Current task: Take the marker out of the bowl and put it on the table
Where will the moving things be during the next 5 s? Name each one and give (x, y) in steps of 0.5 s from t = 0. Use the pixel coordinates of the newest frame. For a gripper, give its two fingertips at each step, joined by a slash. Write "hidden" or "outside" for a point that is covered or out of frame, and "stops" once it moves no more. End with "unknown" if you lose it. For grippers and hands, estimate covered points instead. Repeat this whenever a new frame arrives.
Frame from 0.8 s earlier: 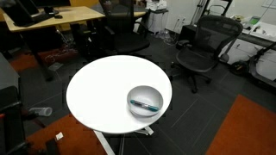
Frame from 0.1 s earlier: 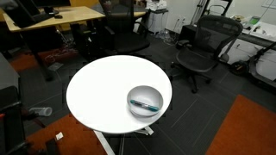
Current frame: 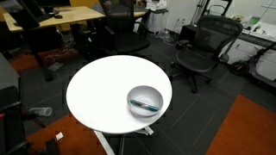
gripper: (35, 26)/(39, 16) (66, 33)/(69, 19) (84, 44)/(91, 28) (103, 57)/(112, 41) (119, 70)/(127, 54) (128, 79)/(136, 63) (134, 89)/(141, 74) (141, 96)/(147, 81) (145, 103)/(150, 88) (148, 107)/(152, 93) (149, 111)/(153, 96)

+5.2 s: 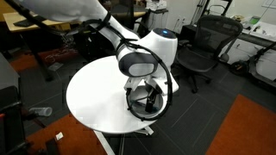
teal marker: (144, 105) (144, 105) (145, 104) (148, 97) (145, 85) (135, 69) (125, 63) (123, 64) (123, 67) (125, 72) (125, 75)
gripper: (149, 112)/(152, 97) (150, 110)/(151, 103) (150, 109)/(151, 106) (153, 102)/(154, 99) (153, 90)/(153, 87) (143, 72)/(143, 69) (132, 64)/(132, 62) (126, 64)/(125, 63) (128, 68)/(127, 67) (131, 72)/(130, 70) (134, 73)/(132, 68)

